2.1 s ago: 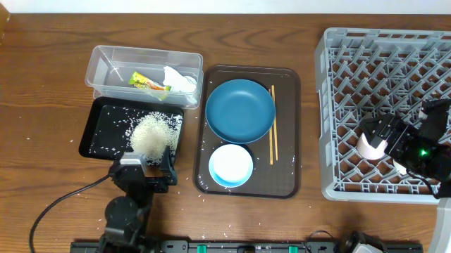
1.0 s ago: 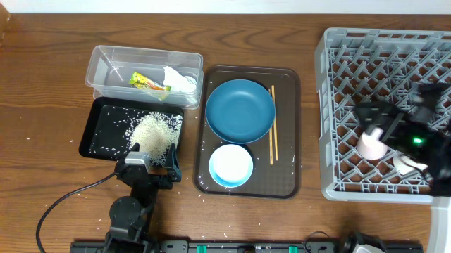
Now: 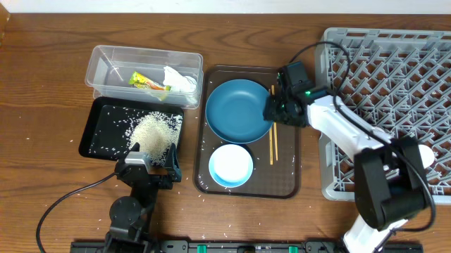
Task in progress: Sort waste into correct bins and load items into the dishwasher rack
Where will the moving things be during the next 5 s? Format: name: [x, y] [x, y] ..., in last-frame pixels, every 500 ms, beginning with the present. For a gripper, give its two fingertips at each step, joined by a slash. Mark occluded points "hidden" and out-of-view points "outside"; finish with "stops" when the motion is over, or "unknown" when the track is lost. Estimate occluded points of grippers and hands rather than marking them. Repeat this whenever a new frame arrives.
dark blue plate: [240, 111] [258, 107] [372, 56] [420, 66] [407, 69] [385, 74] [368, 82] [364, 84] stops
light blue bowl: [231, 166] [230, 173] [230, 173] [230, 173] [230, 173] [230, 173] [230, 173] [230, 173] [228, 172] [225, 172] [246, 150]
robot's right gripper: [265, 113]/[278, 116] [291, 109]/[291, 109] [418, 77]/[418, 77] outside [418, 67]/[424, 66] [399, 62]/[425, 57] [347, 70]/[385, 59] [254, 124]/[276, 118] [238, 153]/[252, 150] [242, 150]/[258, 144] [247, 156]/[247, 156]

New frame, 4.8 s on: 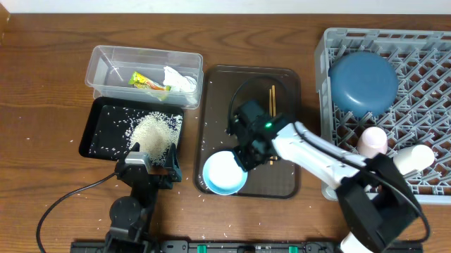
light blue bowl: [225, 173] [277, 115] [345, 102] [413, 89] [431, 86] [420, 94] [409, 113] [406, 113] stops
robot's right gripper: [239, 164]/[241, 163] [309, 109]/[309, 109] outside outside [447, 81]/[447, 81] [412, 76]/[444, 68] [381, 65]/[416, 54] [285, 112]/[303, 109] [267, 132]/[277, 132] [268, 133]/[273, 133] [266, 132]/[272, 132]

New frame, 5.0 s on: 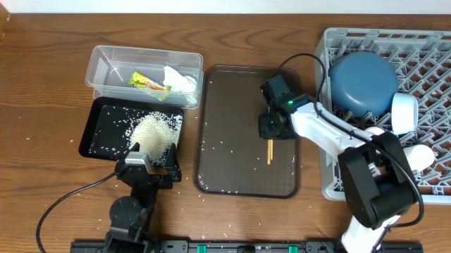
wooden chopstick: [272, 122] [271, 122] [271, 122] [271, 122] [271, 122] [268, 122] [270, 123] [309, 100] [330, 98] [333, 102] [333, 103]
wooden chopstick: [269, 126] [268, 126] [269, 126] [269, 126] [269, 126] [258, 126] [258, 126] [258, 126] [258, 126] [258, 126] [254, 126]
robot's right gripper: [266, 132]/[272, 132] [269, 124]/[273, 124] [269, 127]/[273, 127] [270, 122]/[277, 122] [275, 126]/[279, 125] [271, 121]/[279, 121] [269, 124]/[271, 124] [294, 110]/[294, 110] [339, 100]/[339, 100] [299, 102]/[309, 101] [256, 128]/[267, 126]

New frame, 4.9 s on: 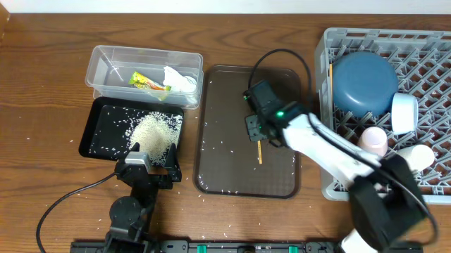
wooden chopstick: [258, 126] [239, 126] [238, 126] [246, 127] [263, 126] [291, 116] [318, 106] [334, 100] stops
robot's right gripper: [252, 127]/[268, 123] [257, 129]/[260, 129] [236, 120]/[249, 120] [245, 128]/[249, 128] [268, 117]/[268, 117] [344, 84]/[344, 84] [331, 90]/[345, 90] [307, 111]/[348, 99] [329, 180]/[372, 164] [333, 164]/[377, 157] [331, 160]/[369, 159]

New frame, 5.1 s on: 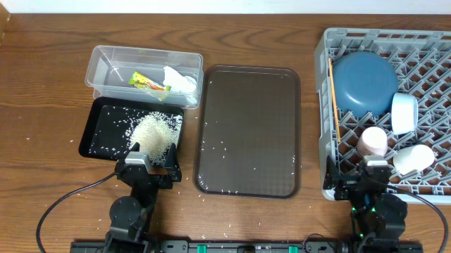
robot's right gripper: [329, 158]/[366, 157] [333, 144]/[372, 142] stops

